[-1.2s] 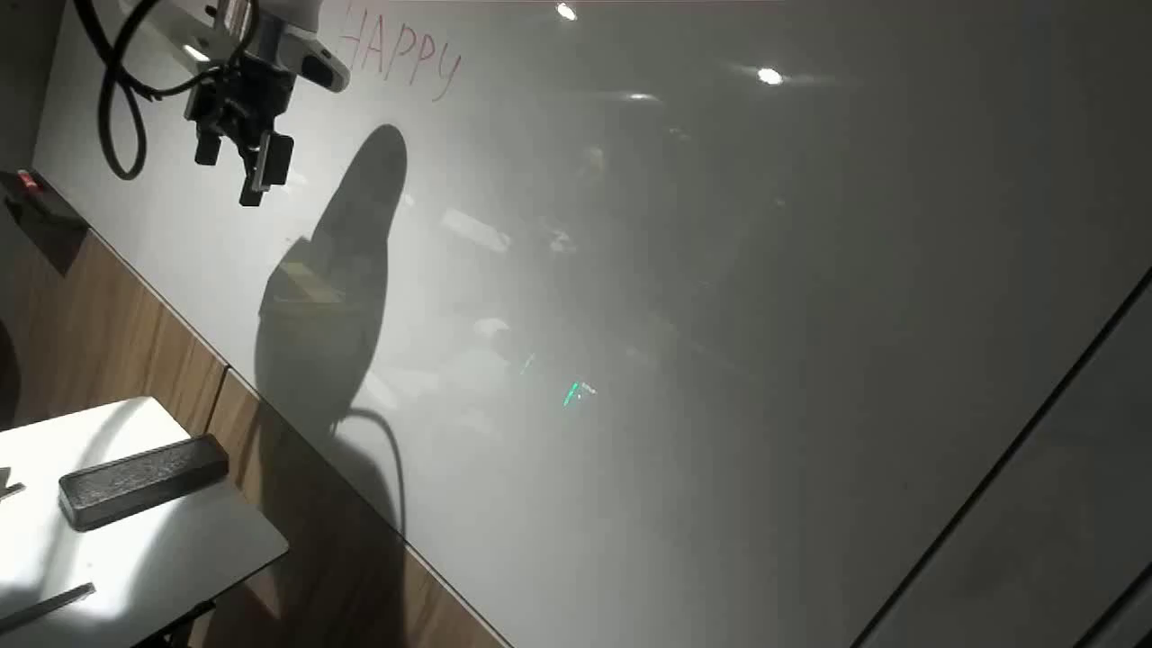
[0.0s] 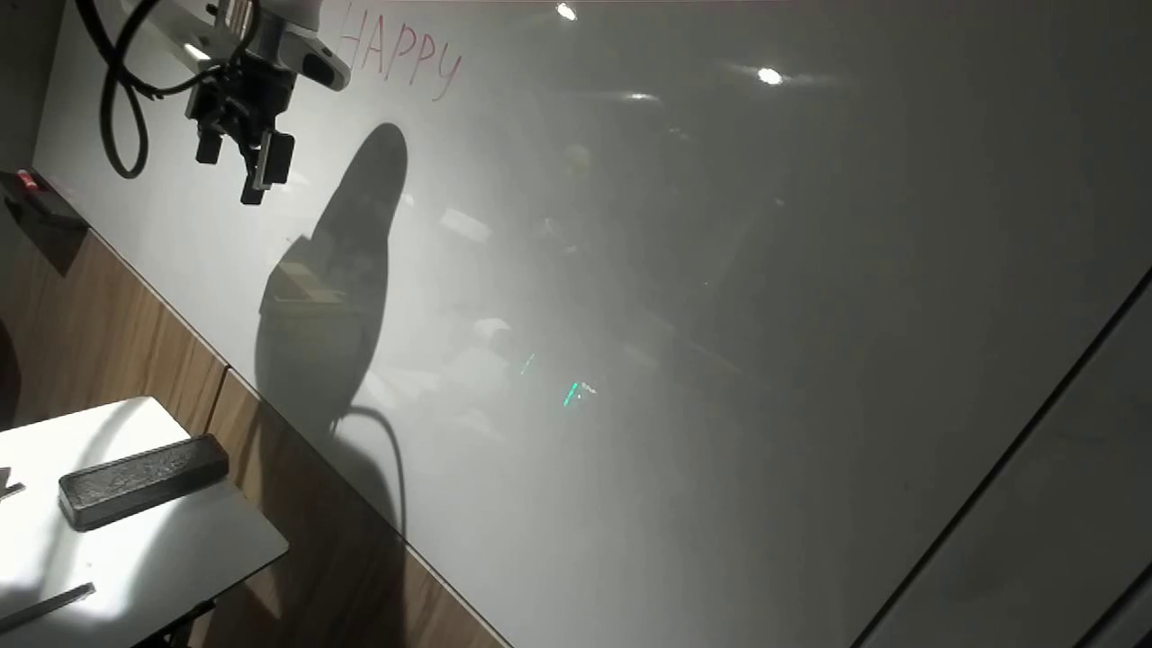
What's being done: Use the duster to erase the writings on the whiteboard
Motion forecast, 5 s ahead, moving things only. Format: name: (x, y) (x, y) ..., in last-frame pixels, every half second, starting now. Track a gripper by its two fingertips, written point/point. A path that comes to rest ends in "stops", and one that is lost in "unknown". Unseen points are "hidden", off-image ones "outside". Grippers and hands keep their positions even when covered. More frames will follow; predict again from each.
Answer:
gripper: (248, 203)/(206, 165) (248, 203)/(206, 165) (248, 203)/(206, 165) (248, 203)/(206, 165) (248, 203)/(206, 165) (248, 203)/(206, 165) (248, 203)/(206, 165) (251, 212)/(209, 175) (273, 272)/(230, 238) (233, 351)/(192, 311) (231, 395)/(193, 352)

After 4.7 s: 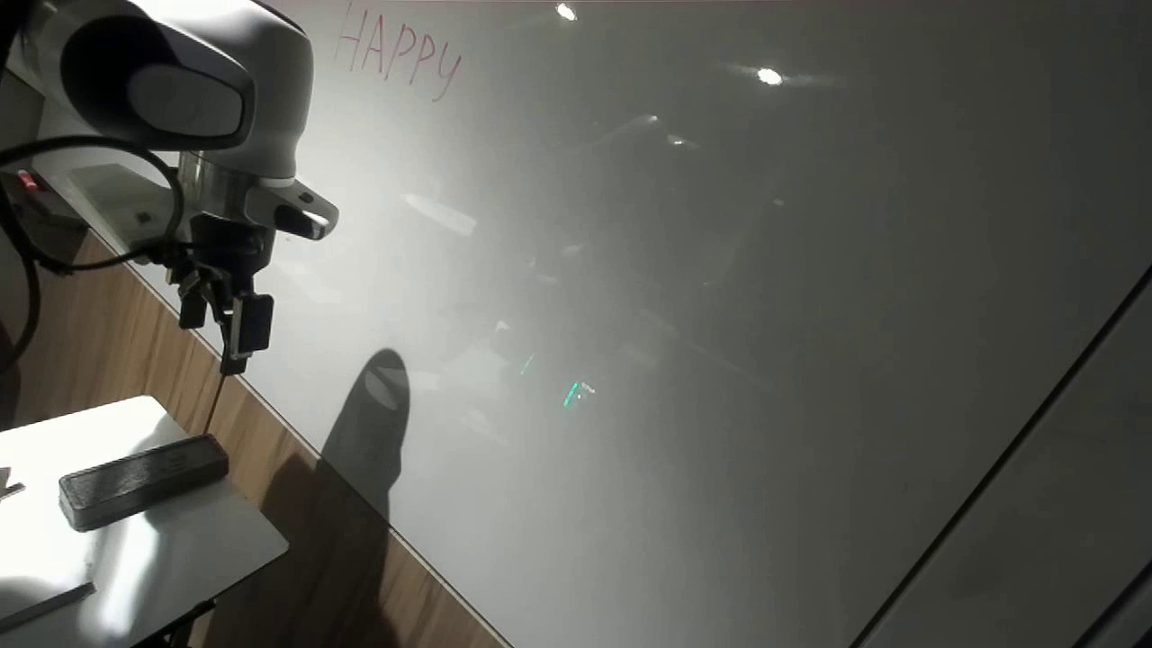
black duster: (144, 482) (144, 482) (144, 482) (144, 482) (144, 482) (144, 482) (148, 481) (205, 421) (296, 294) (360, 179) (396, 122)
gripper: (230, 370)/(191, 329) (231, 410)/(193, 367) (232, 437)/(194, 391) (228, 440)/(186, 395) (202, 456)/(158, 412) (204, 476)/(161, 431) (193, 479)/(167, 453) (239, 436)/(213, 414) (331, 287)/(307, 268) (388, 181)/(363, 164) (447, 70)/(419, 54)

